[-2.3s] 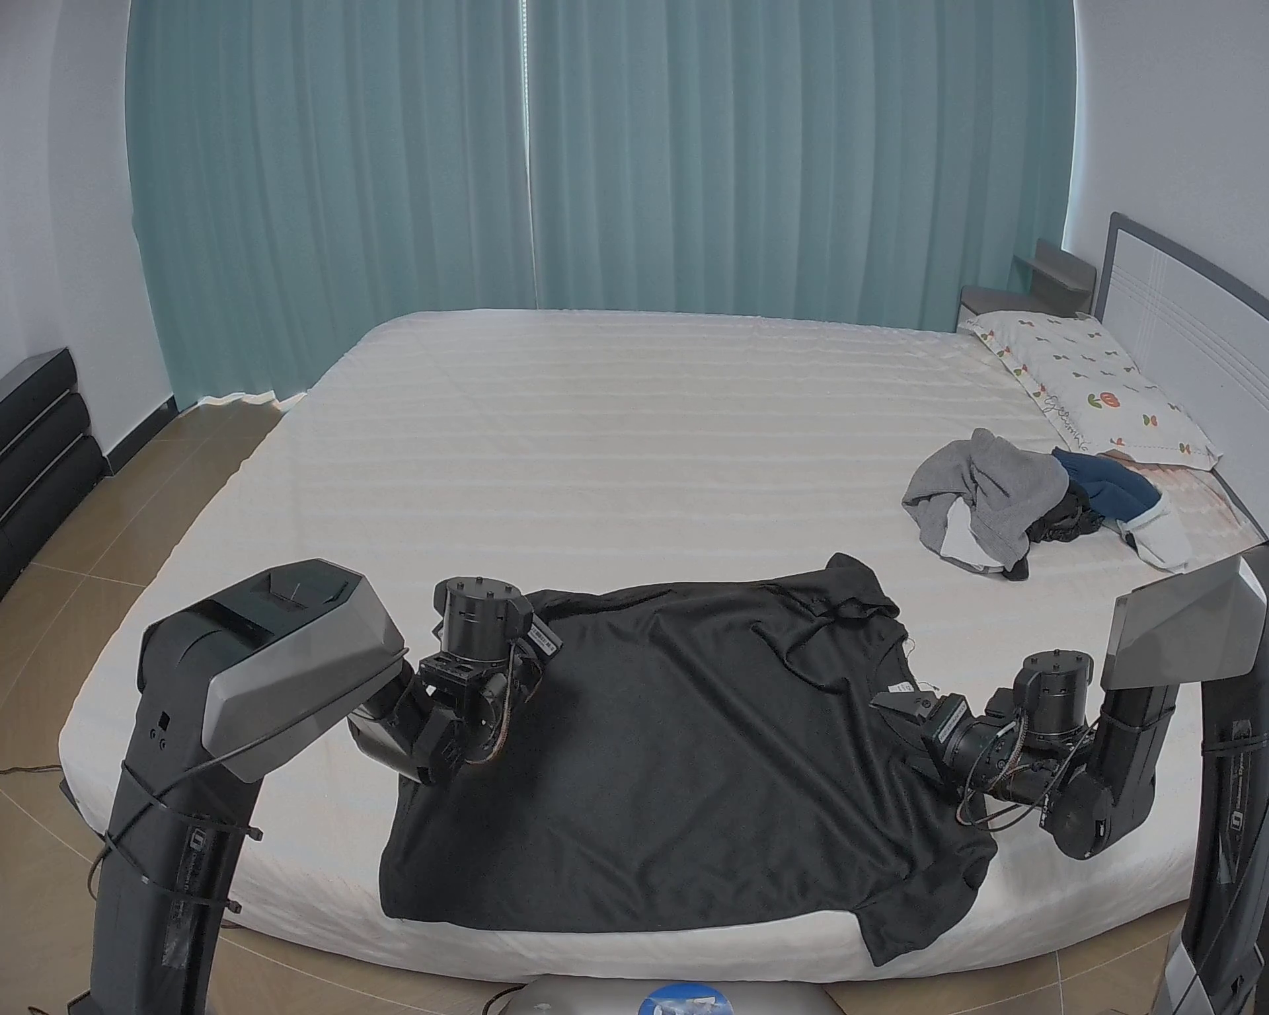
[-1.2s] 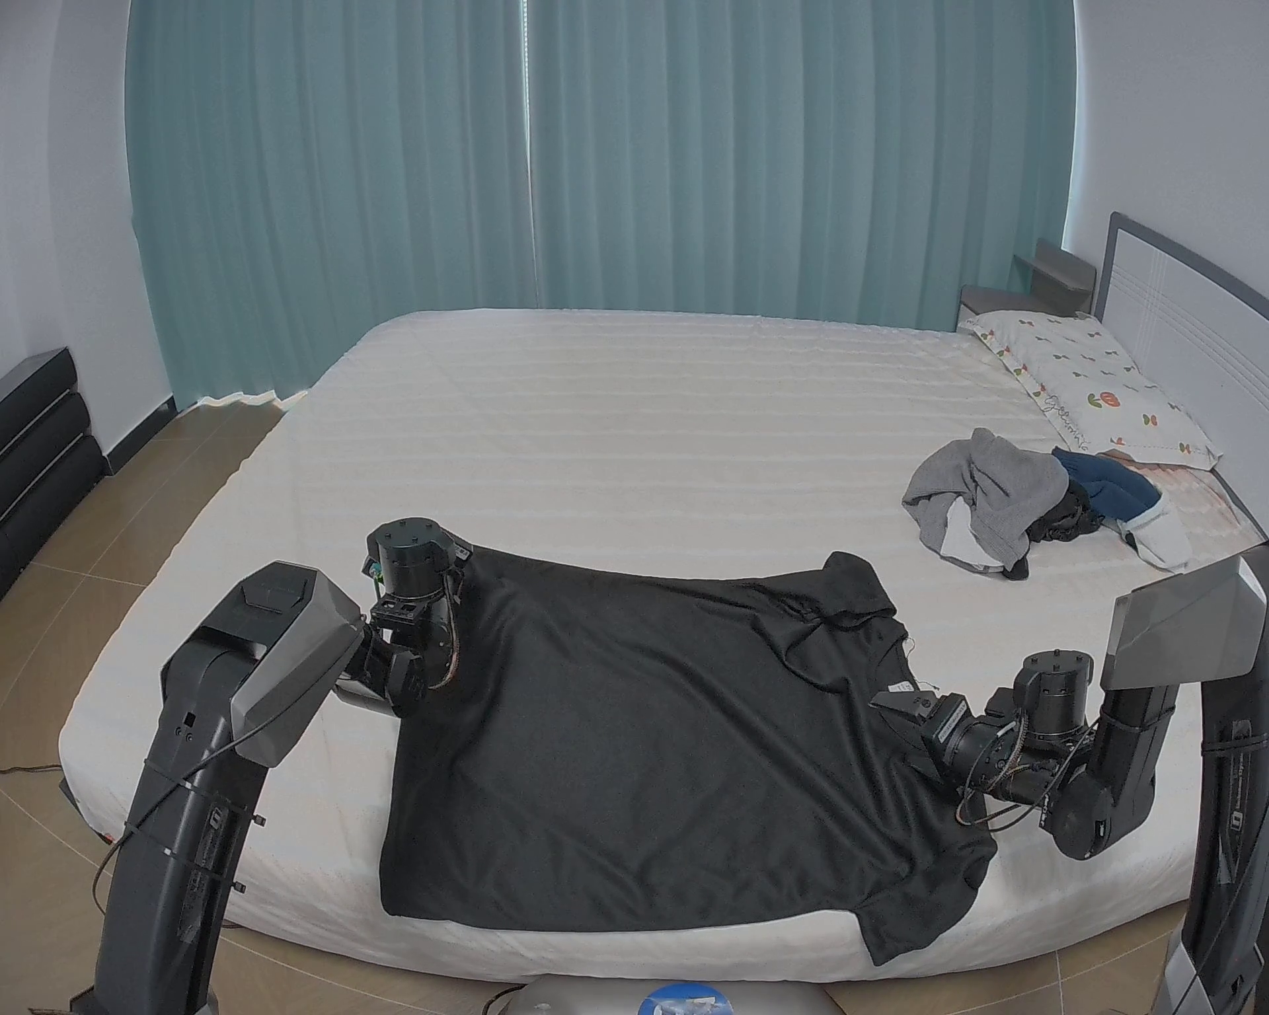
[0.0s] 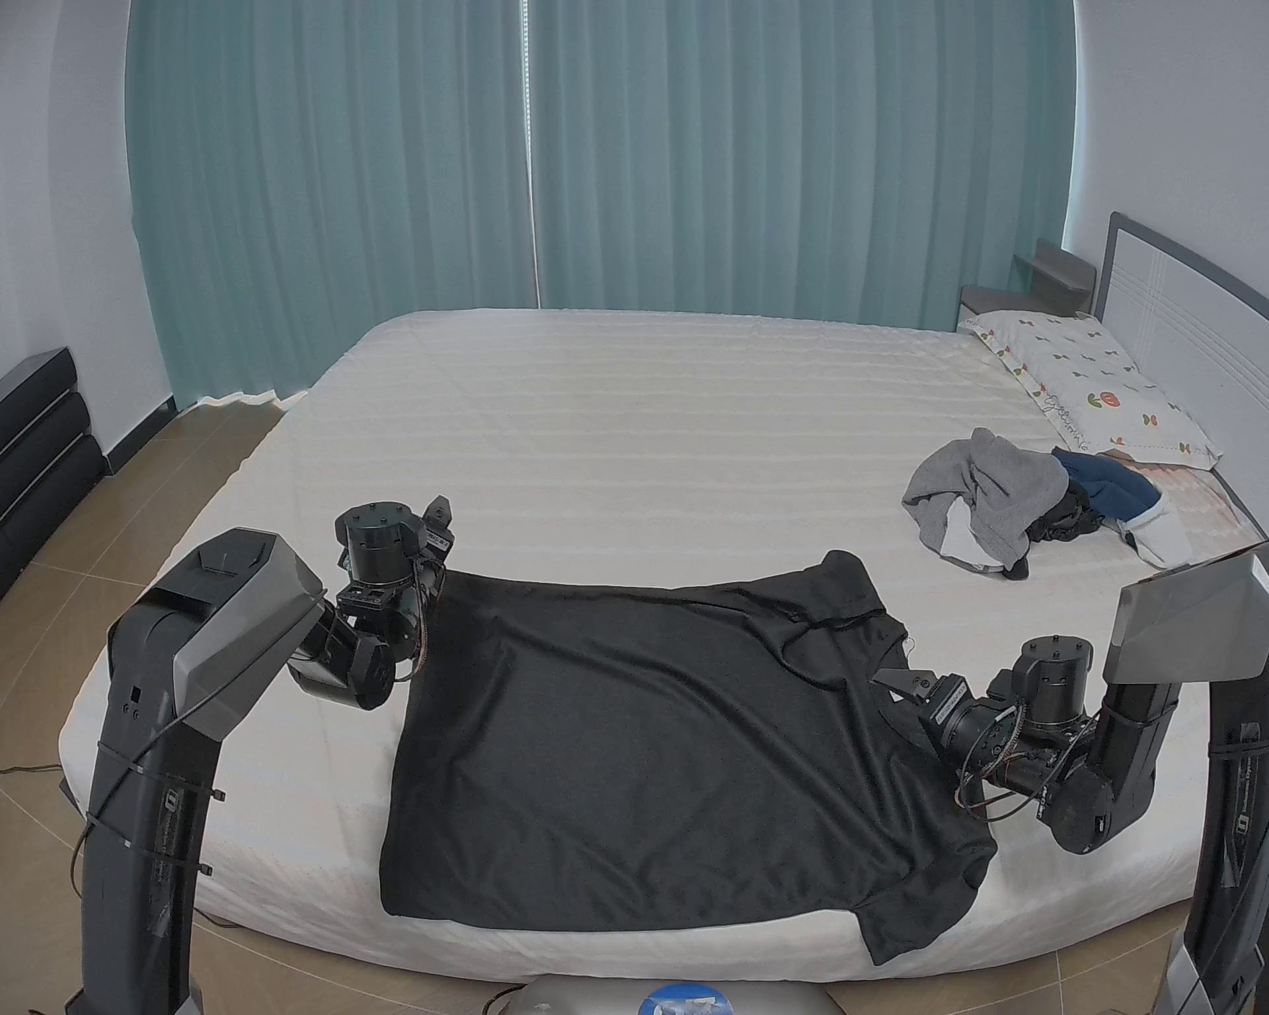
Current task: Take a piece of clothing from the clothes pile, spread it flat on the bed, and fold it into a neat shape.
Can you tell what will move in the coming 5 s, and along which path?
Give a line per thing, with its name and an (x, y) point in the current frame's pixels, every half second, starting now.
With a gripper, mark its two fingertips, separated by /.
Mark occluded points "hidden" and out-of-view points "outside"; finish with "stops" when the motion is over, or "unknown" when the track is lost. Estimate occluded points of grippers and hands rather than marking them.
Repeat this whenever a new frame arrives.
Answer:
robot's left gripper: (408, 572)/(443, 506) (428, 606)/(457, 537) (398, 591)/(416, 517) (380, 605)/(391, 527) (385, 617)/(398, 539) (388, 617)/(404, 541) stops
robot's right gripper: (881, 669)/(914, 728) (874, 680)/(908, 739) (873, 679)/(907, 738) (857, 663)/(898, 719) (818, 578)/(874, 627) (808, 573)/(864, 617) (839, 556)/(843, 560) (841, 498)/(843, 500) (820, 527)/(872, 569) (852, 560)/(908, 594) (852, 583)/(907, 609)

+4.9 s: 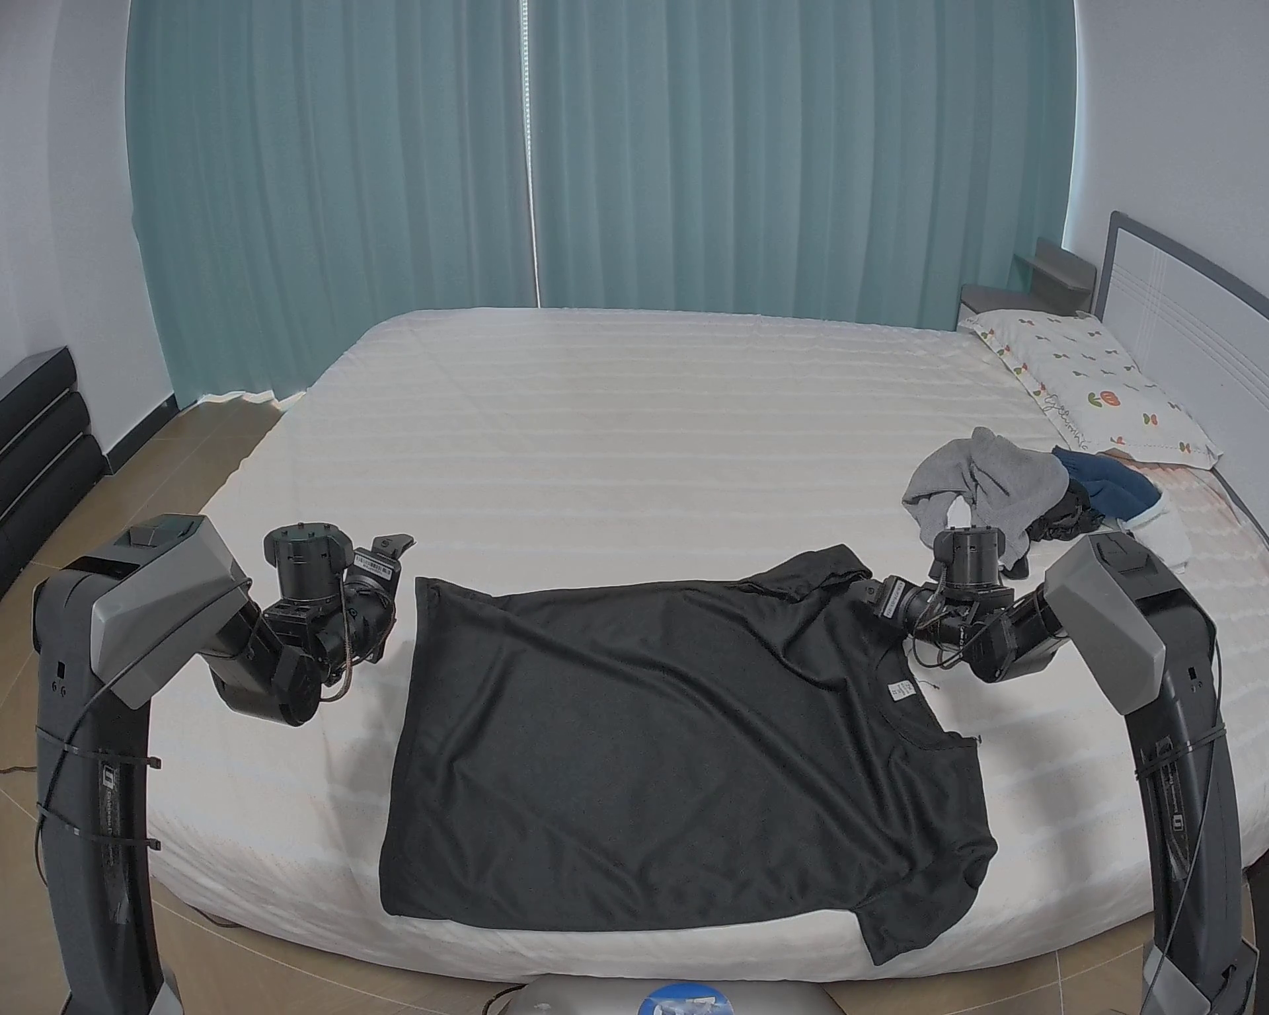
robot's left gripper: (392, 619)/(409, 544) (392, 620)/(410, 545) (393, 625)/(420, 554) (411, 628)/(449, 567) (420, 632)/(461, 574) (432, 586)/(434, 583) (423, 568)/(425, 565) (409, 609)/(450, 549) (420, 606)/(461, 550) (417, 615)/(462, 564) (433, 581)/(435, 578)
robot's right gripper: (856, 581)/(913, 609) (874, 591)/(878, 593) (905, 568)/(909, 570) (923, 564)/(926, 566) (919, 575)/(922, 577) (922, 570)/(925, 572) (923, 562)/(926, 565) (907, 585)/(910, 587) stops

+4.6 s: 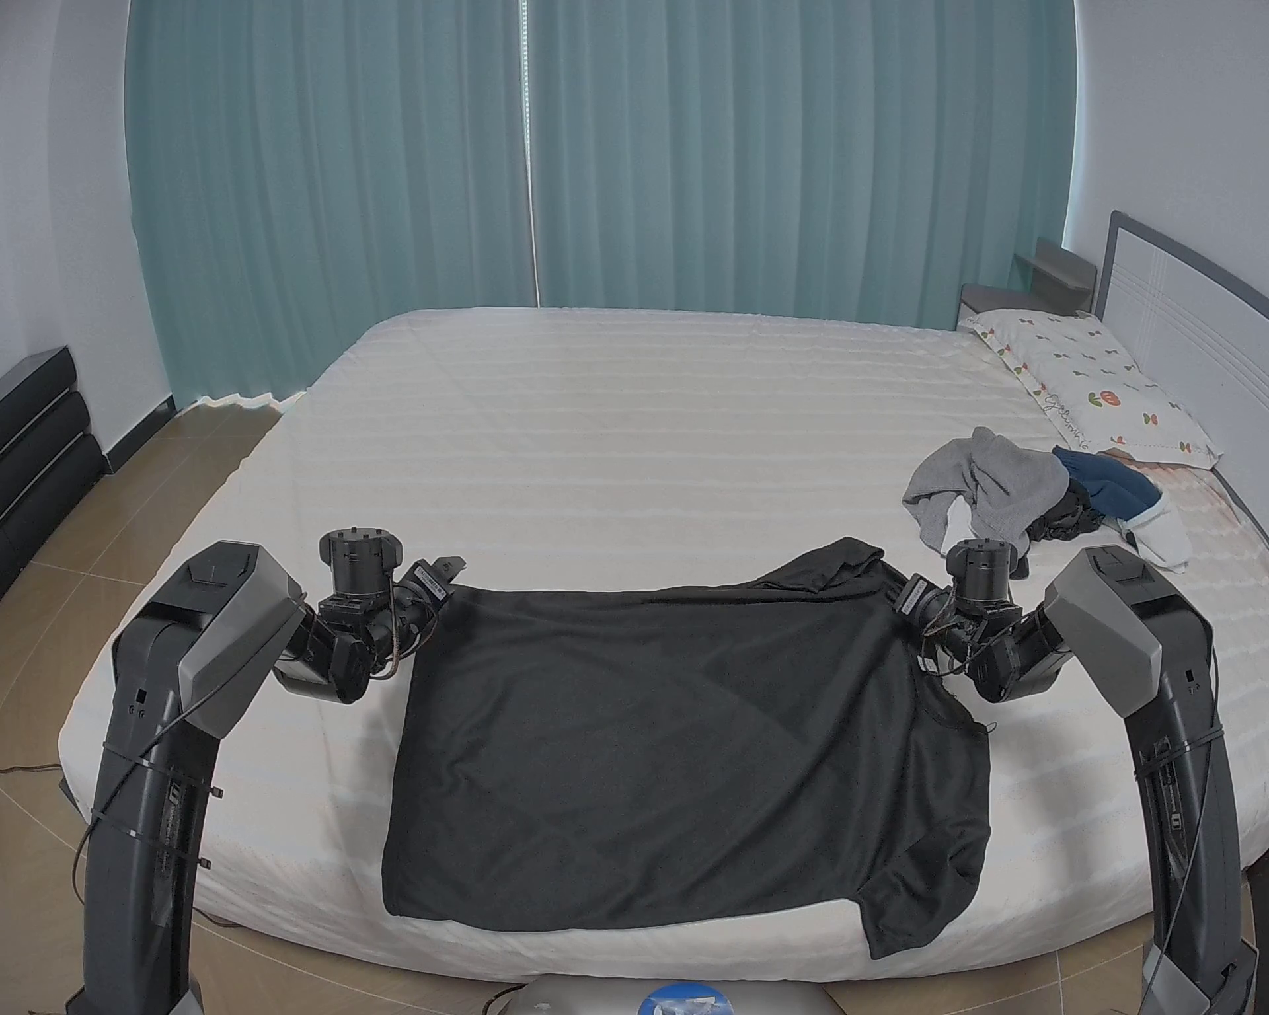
black T-shirt: (696, 745) (696, 745) (700, 738) (700, 737) (700, 736) (700, 735) (700, 735) (700, 715) (700, 702) (686, 699) (666, 705)
robot's left gripper: (418, 616)/(462, 566) (426, 569)/(428, 566) (411, 538)/(412, 535) (410, 544)/(412, 541) (408, 565)/(409, 562) (391, 595)/(393, 591) (392, 701)/(395, 697) (409, 771)/(411, 767) (417, 783)/(419, 779) (421, 778)/(423, 774) (403, 800)/(444, 730)
robot's right gripper: (912, 589)/(915, 591) (913, 580)/(916, 583) (927, 541)/(930, 544) (926, 550)/(929, 552) (899, 556)/(950, 593) (938, 583)/(988, 623) (962, 693)/(1012, 733) (961, 746)/(1007, 779) (954, 764)/(999, 801) (943, 770)/(986, 809) (930, 778)/(973, 818)

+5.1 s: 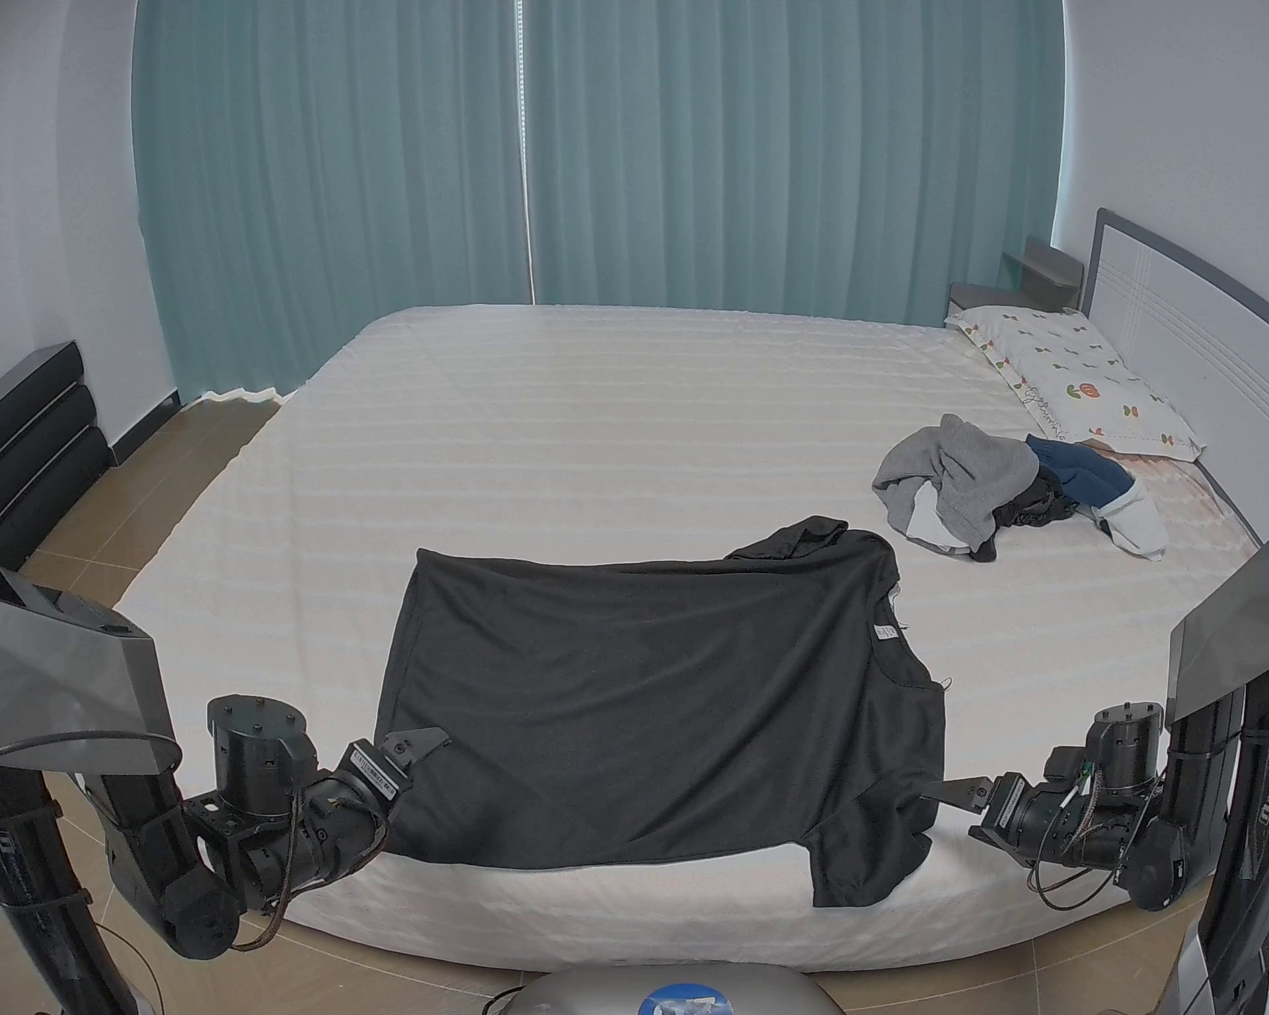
robot's left gripper: (396, 811)/(442, 740) (358, 863)/(413, 804) (360, 863)/(417, 811) (360, 855)/(418, 805) (371, 824)/(377, 818) (340, 802)/(343, 799) (348, 794)/(350, 790) stops
robot's right gripper: (930, 781)/(973, 821) (927, 796)/(972, 834) (924, 802)/(970, 839) (924, 803)/(969, 840) (918, 805)/(965, 841) (923, 751)/(968, 789) (908, 722)/(955, 760) (936, 701)/(938, 703) (945, 655)/(947, 658) (930, 649)/(964, 688) (935, 707)/(970, 749)

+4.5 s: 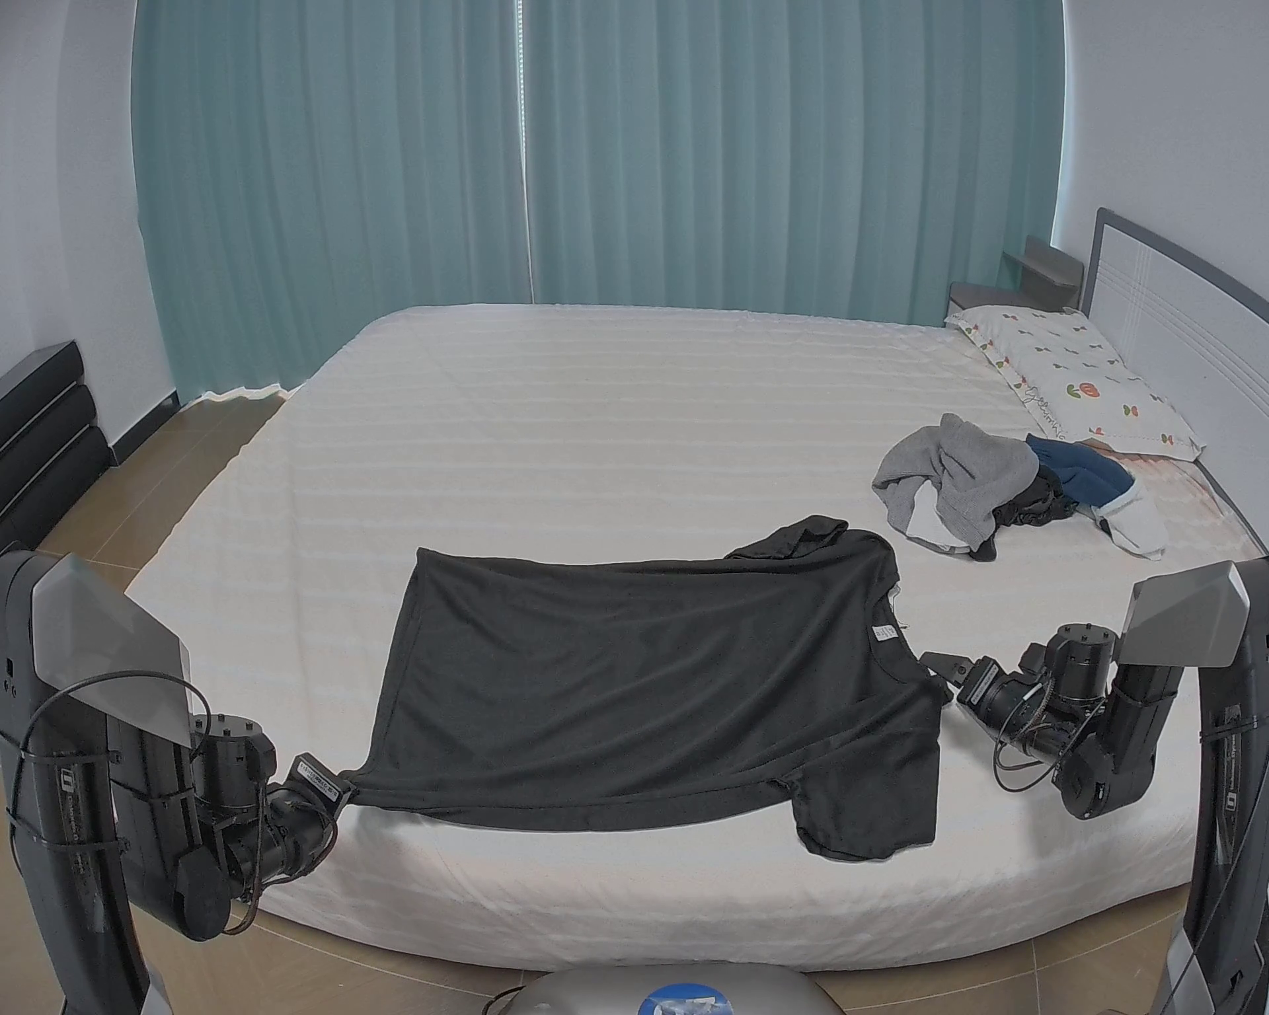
black T-shirt: (670, 688) (670, 688) (670, 688) (670, 689) (670, 697) (670, 705) (670, 713) (670, 721) (670, 725) (676, 725) (692, 725)
robot's left gripper: (349, 793)/(351, 789) (349, 794)/(352, 790) (350, 795)/(352, 791) (351, 795)/(353, 791) (351, 798)/(353, 793) (338, 822)/(341, 819) (323, 821)/(326, 818) (329, 854)/(332, 851) (335, 859)/(351, 847) (311, 868)/(371, 822) (302, 846)/(349, 787)
robot's right gripper: (930, 649)/(964, 688) (935, 707)/(970, 749) (905, 747)/(947, 782) (915, 775)/(921, 780) (933, 801)/(935, 803) (957, 830)/(960, 831) (967, 878)/(971, 879) (971, 876)/(974, 877) (966, 873)/(969, 874) (943, 838)/(1000, 861) (942, 797)/(983, 841)

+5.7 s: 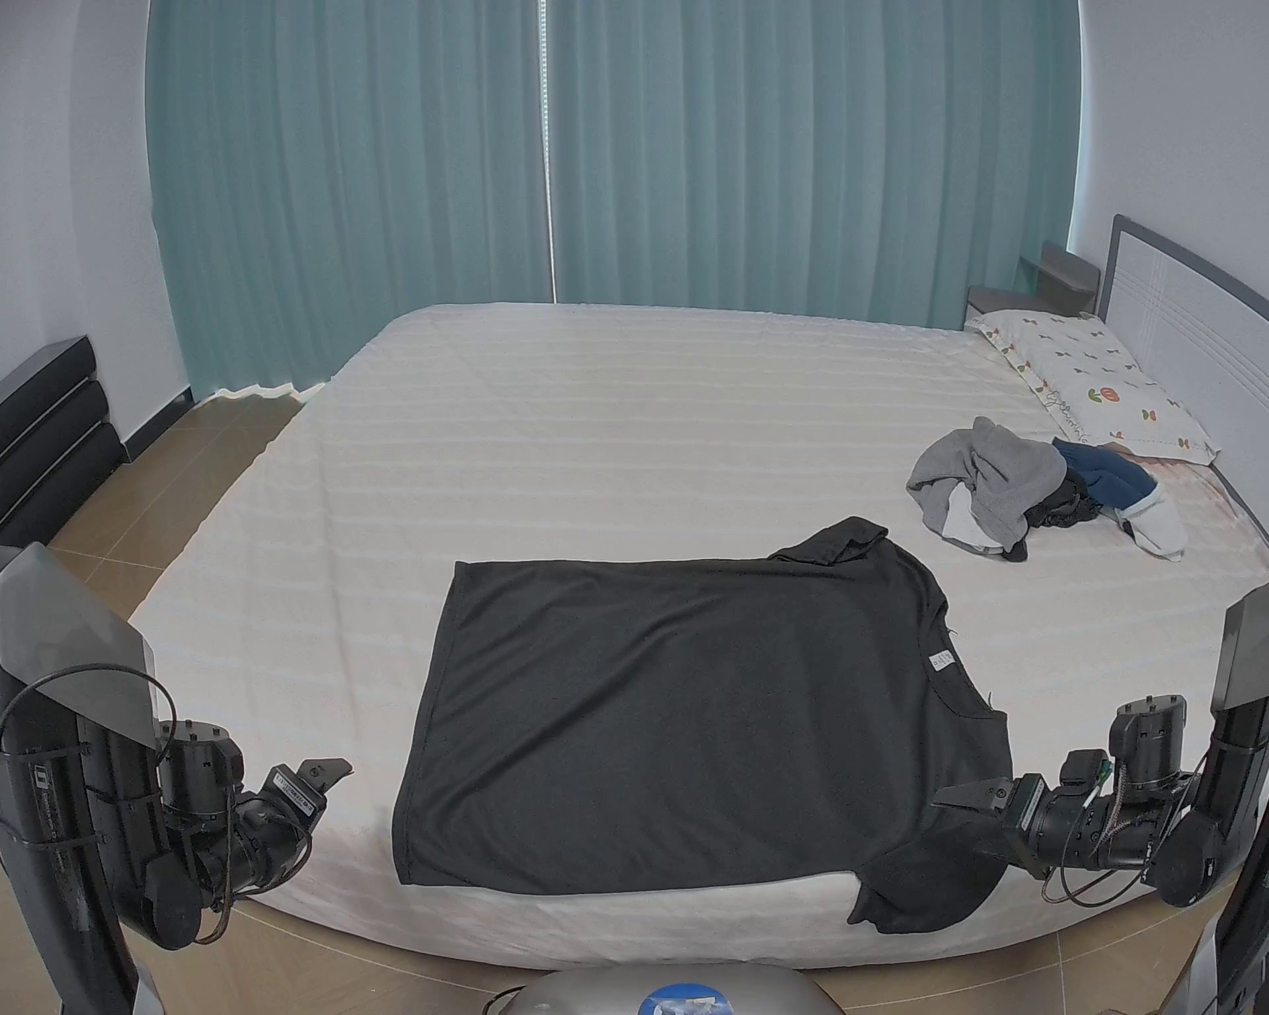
black T-shirt: (714, 724) (718, 746) (722, 771) (722, 779) stops
robot's left gripper: (308, 836)/(347, 770) (330, 835)/(366, 766) (353, 833)/(386, 760) (355, 833)/(388, 760) (357, 833)/(390, 760) (358, 834)/(393, 762) stops
robot's right gripper: (942, 788)/(980, 836) (946, 722)/(981, 775) (889, 653)/(933, 707) (858, 566)/(905, 622) (835, 533)/(885, 587) (840, 552)/(888, 603) (813, 539)/(859, 588) (800, 498)/(843, 538) (792, 469)/(845, 494) (788, 547)/(847, 562) (844, 502)/(896, 535)

